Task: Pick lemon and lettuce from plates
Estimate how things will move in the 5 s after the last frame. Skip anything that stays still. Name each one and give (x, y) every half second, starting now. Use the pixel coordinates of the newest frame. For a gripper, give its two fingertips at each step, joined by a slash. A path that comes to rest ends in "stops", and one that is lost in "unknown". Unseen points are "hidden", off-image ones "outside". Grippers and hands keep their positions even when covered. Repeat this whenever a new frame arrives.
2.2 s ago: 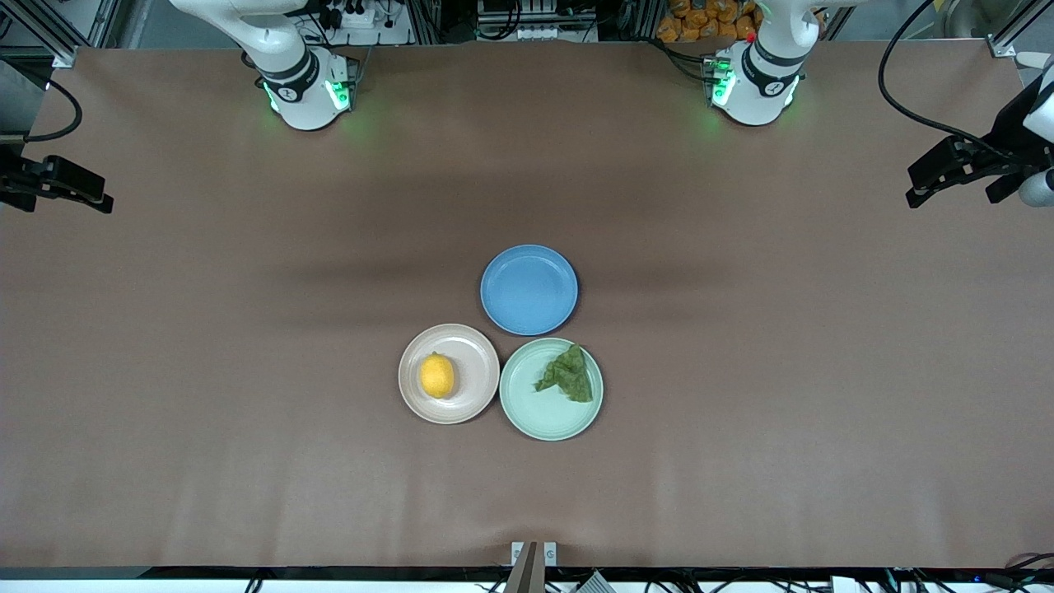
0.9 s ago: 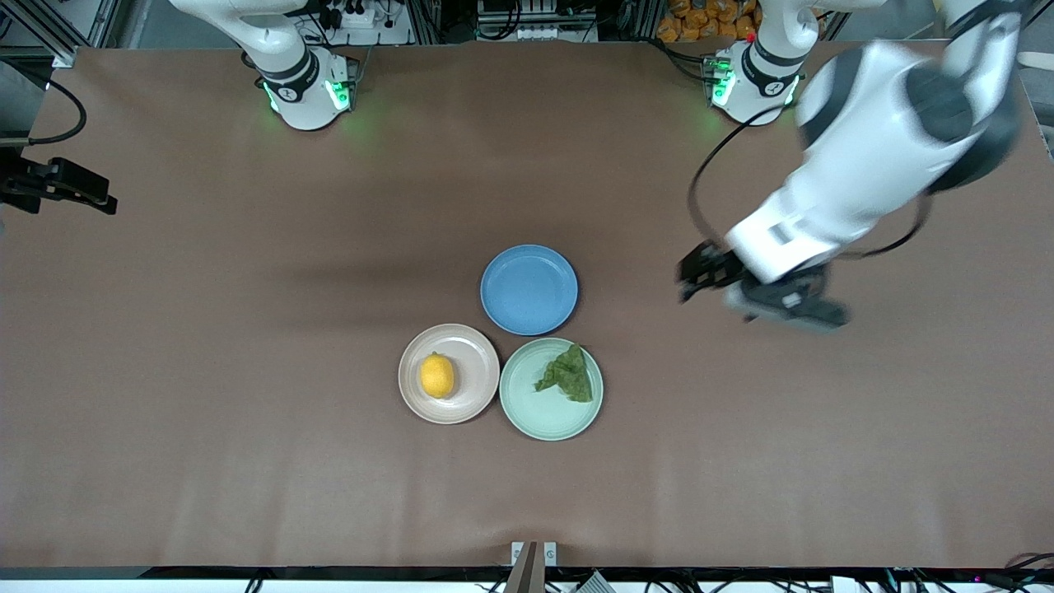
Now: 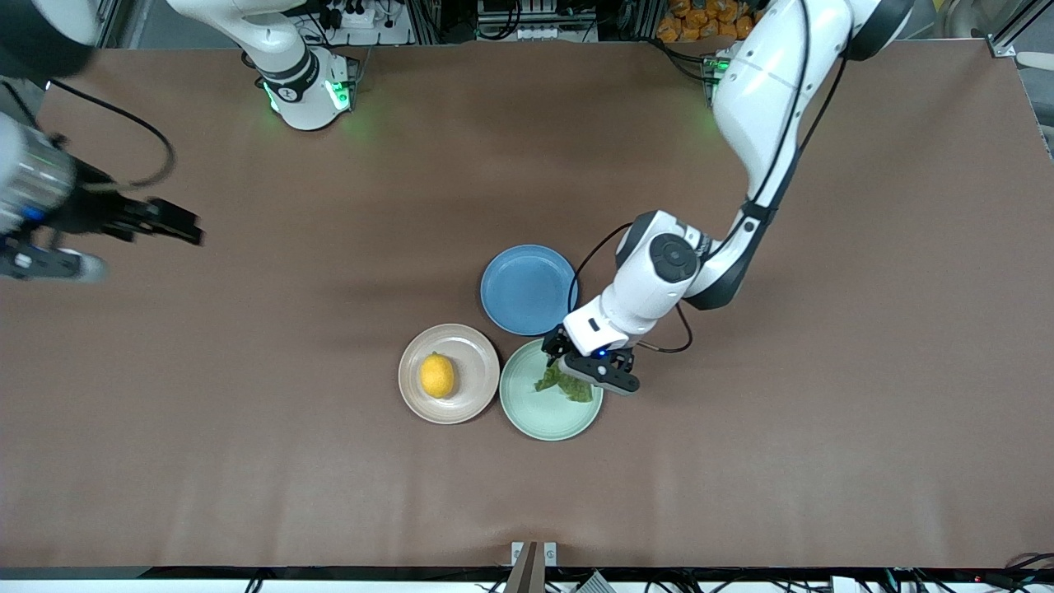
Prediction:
green lettuce leaf: (567, 374) (567, 374) (567, 374) (589, 377) (614, 380) (651, 382) (717, 383) (780, 384) (767, 382) stops
robot's left gripper: (548, 364)/(592, 381) (543, 366)/(585, 384) (541, 370)/(577, 385) (550, 380)/(561, 385) (570, 390)/(571, 391) (658, 393)/(659, 393) (757, 400)/(758, 400) (770, 394)/(780, 395) (768, 396)/(805, 398) (829, 364)/(889, 369) (883, 308)/(953, 311)
robot's right gripper: (141, 237)/(203, 240) (242, 274)/(299, 285) (294, 302)/(346, 313) (360, 331)/(409, 336) (393, 347)/(440, 351) (406, 360)/(451, 363) (412, 371)/(455, 374) (417, 375)/(460, 377) (421, 376)/(463, 378) (428, 378)/(457, 380) (425, 379)/(453, 381)

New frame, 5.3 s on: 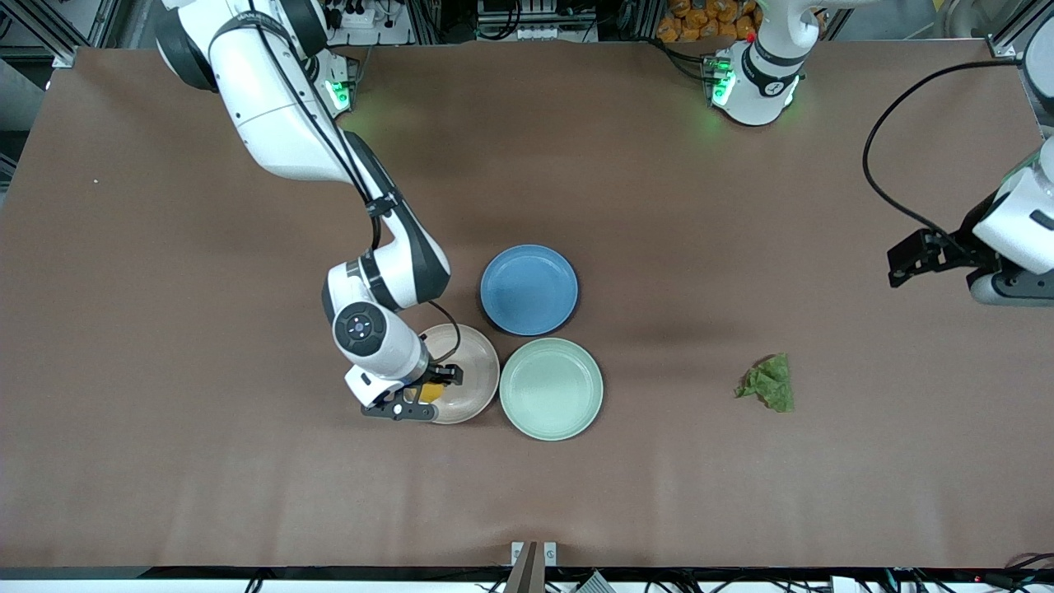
yellow lemon: (428, 384) (388, 386) (341, 385) (297, 382) (258, 380) (224, 376) (236, 368) stops
robot's left gripper: (894, 282)/(966, 284) (909, 247)/(983, 248) (913, 233)/(986, 233) (907, 231)/(978, 231) (908, 229)/(980, 230) (908, 230)/(979, 228) (907, 230)/(978, 228) (906, 230)/(977, 228) (905, 228)/(977, 227) (906, 227)/(978, 225) (907, 220)/(978, 218)
robot's right gripper: (417, 380)/(446, 382) (380, 384)/(409, 382) (334, 389)/(365, 385) (282, 387)/(312, 381) (236, 386)/(267, 377) (213, 373)/(242, 365) (226, 366)/(256, 359) (222, 370)/(263, 359) (217, 376)/(259, 364) (205, 371)/(250, 361) (209, 348)/(256, 343)

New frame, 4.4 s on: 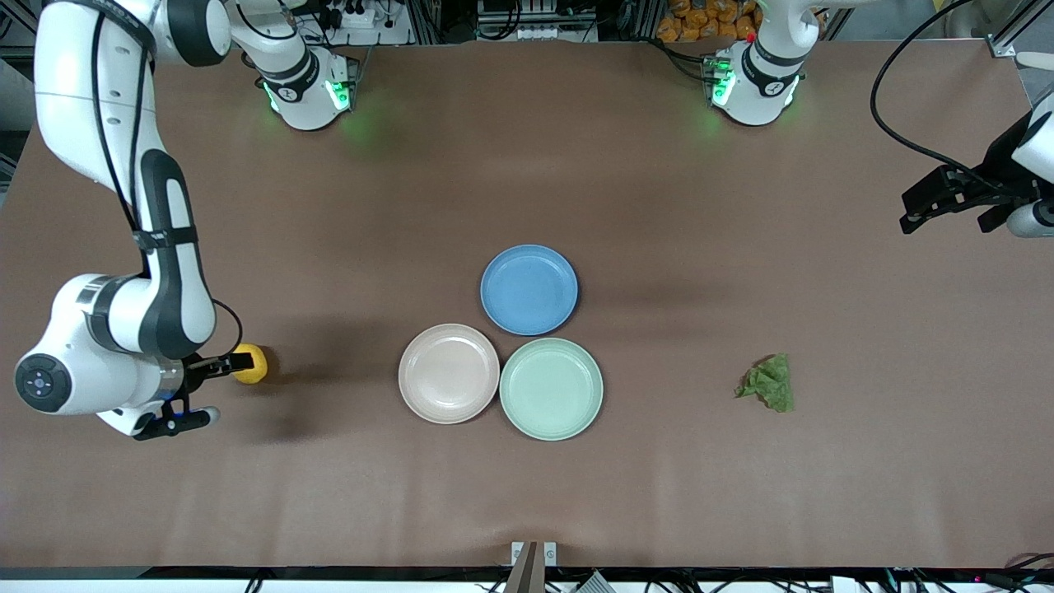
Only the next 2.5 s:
robot's right gripper: (205, 373)/(250, 363) (213, 352)/(259, 348) (179, 320)/(226, 315) (135, 284)/(189, 281) (113, 249)/(172, 252) (82, 224)/(146, 227)

